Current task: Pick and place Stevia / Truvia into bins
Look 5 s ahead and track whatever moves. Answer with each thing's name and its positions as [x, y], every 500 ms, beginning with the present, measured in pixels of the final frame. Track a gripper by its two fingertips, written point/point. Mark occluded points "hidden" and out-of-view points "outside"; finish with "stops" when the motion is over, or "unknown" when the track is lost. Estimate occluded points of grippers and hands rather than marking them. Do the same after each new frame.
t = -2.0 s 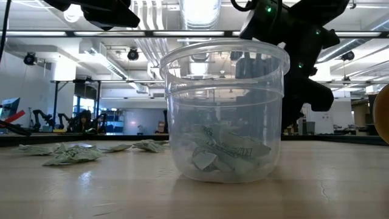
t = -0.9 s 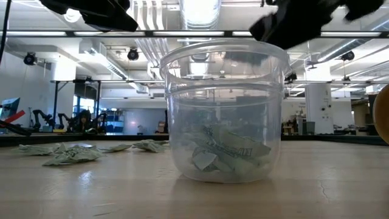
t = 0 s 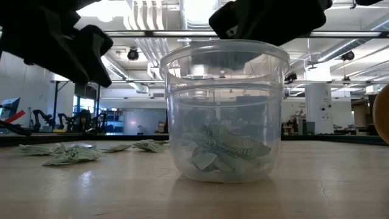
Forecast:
green sweetener packet: [214, 56] [233, 134] stops
green sweetener packet: [73, 158] [73, 158] [79, 152] [86, 147] [105, 132] [143, 103] [181, 73] [208, 80] [218, 127] stops
robot's left gripper: [107, 84]/[89, 82] [91, 124]/[70, 127] [83, 153]/[57, 159] [71, 156]/[70, 157] [116, 106]/[115, 106] [179, 31]/[178, 31] [207, 42]/[207, 41] [205, 44]/[199, 44] [154, 36]/[145, 31] [148, 40]/[138, 35] [146, 44]/[136, 39]
robot's right gripper: [236, 60]/[233, 61] [247, 23]/[228, 33] [263, 22]/[246, 30] [269, 53]/[261, 55] [269, 62]/[266, 61] [273, 75]/[271, 74] [274, 83]/[271, 81] [264, 90]/[263, 88] [251, 119]/[250, 118] [251, 130]/[250, 129] [252, 142]/[251, 140]

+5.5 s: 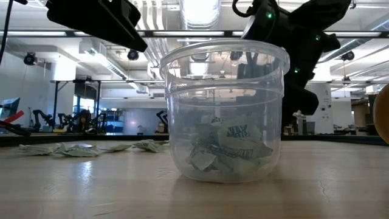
green sweetener packet: hidden hidden [251, 106] [251, 55] [244, 24] [242, 70] [241, 116] stops
green sweetener packet: [78, 152] [78, 152] [78, 152] [78, 152] [78, 152] [78, 152] [78, 152] [78, 152] [78, 152] [78, 152] [108, 114]
robot's left gripper: [144, 47]/[134, 43] [144, 47]/[134, 43] [143, 49]/[133, 45] [143, 50]/[132, 46] [140, 55]/[130, 51] [140, 56]/[130, 52] [122, 84]/[113, 84] [91, 125]/[83, 128] [97, 133]/[88, 136] [94, 152]/[84, 157] [88, 155]/[87, 155]
robot's right gripper: [255, 146]/[254, 144] [258, 145]/[258, 145] [258, 106]/[258, 106] [249, 59]/[249, 59] [246, 35]/[246, 35] [240, 38]/[238, 39] [251, 41]/[239, 46] [264, 48]/[253, 52] [265, 52]/[257, 55] stops

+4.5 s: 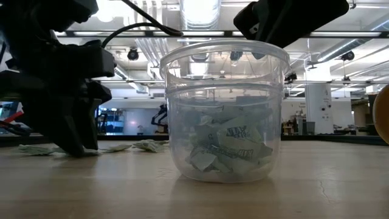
green sweetener packet: [78, 152] [108, 114] [138, 77] [168, 39] [195, 47] [219, 84] [229, 107] stops
robot's left gripper: [94, 152]/[84, 157] [88, 155]/[87, 155] [134, 101]/[134, 101] [184, 33]/[184, 33] [218, 29]/[218, 29] [216, 41]/[209, 35] [165, 30]/[155, 20] [160, 37]/[150, 28] stops
robot's right gripper: [266, 53]/[258, 56] [266, 53]/[258, 56] [244, 63]/[242, 62] [253, 75]/[252, 74] [258, 87]/[256, 86] [257, 90]/[255, 88] [250, 121]/[249, 120] [250, 130]/[249, 130] [253, 137]/[251, 137] [252, 138]/[251, 139] [251, 150]/[250, 150]

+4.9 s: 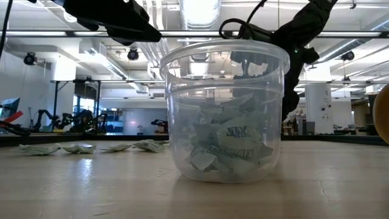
green sweetener packet: hidden hidden [252, 131] [246, 102] [238, 66] [230, 30] [217, 54] [215, 102] stops
robot's left gripper: [159, 38]/[150, 29] [159, 39]/[149, 31] [158, 40]/[149, 32] [158, 41]/[148, 32] [157, 44]/[146, 36] [150, 55]/[139, 49] [142, 67]/[131, 62] [138, 73]/[127, 68] [127, 115]/[121, 120] [142, 112]/[139, 117] [149, 136]/[146, 143]
robot's right gripper: [253, 149]/[252, 149] [253, 150]/[253, 150] [264, 137]/[264, 137] [262, 72]/[261, 73] [271, 11]/[270, 12] [241, 39]/[240, 40] [227, 61]/[227, 61] [234, 61]/[220, 67] [240, 32]/[223, 42] [257, 5]/[242, 14] outside

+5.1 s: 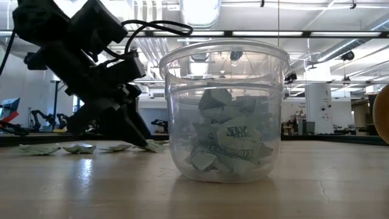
green sweetener packet: [233, 134] [233, 134] [233, 134] [233, 134] [233, 134] [228, 134] [221, 134] stops
green sweetener packet: [216, 130] [216, 130] [216, 130] [216, 130] [216, 130] [213, 130] [207, 130] stops
green sweetener packet: [242, 119] [242, 119] [242, 119] [242, 119] [242, 119] [238, 120] [231, 120] stops
green sweetener packet: [148, 147] [151, 144] [153, 130] [173, 96] [193, 62] [208, 66] [220, 97] stops
robot's left gripper: [149, 137]/[146, 144] [144, 145]/[143, 146] [148, 128]/[148, 128] [154, 90]/[154, 90] [182, 66]/[182, 66] [205, 69]/[205, 69] [207, 61]/[198, 56] [160, 37]/[142, 26] [109, 124]/[102, 129] [87, 145]/[78, 149] [78, 150]/[78, 150]
robot's right gripper: outside outside [268, 18]/[262, 20] [262, 46]/[260, 45] [263, 72]/[261, 70] [266, 86]/[265, 84] [265, 86]/[264, 84] [247, 111]/[245, 110] [248, 115]/[247, 115] stops

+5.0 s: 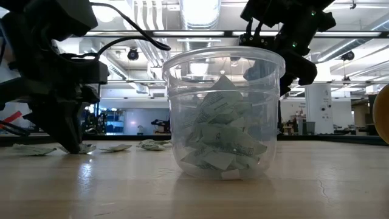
green sweetener packet: [78, 148] [132, 94] [170, 37] [206, 35] [206, 81] stops
robot's left gripper: [78, 150]/[78, 150] [134, 93]/[134, 93] [177, 38]/[177, 38] [208, 43]/[208, 43] [209, 40]/[199, 32] [169, 4]/outside [162, 22]/[147, 7] [161, 23]/[146, 9] [161, 23]/[146, 9] [159, 28]/[143, 15] [159, 28]/[144, 15]
robot's right gripper: [248, 115]/[247, 115] [248, 115]/[247, 115] [248, 115]/[247, 115] [250, 117]/[248, 116] [250, 117]/[249, 117] [240, 111]/[238, 112] [238, 123]/[232, 124] [236, 132]/[230, 131] [233, 142]/[228, 140] [246, 148]/[241, 146] [244, 134]/[241, 133]

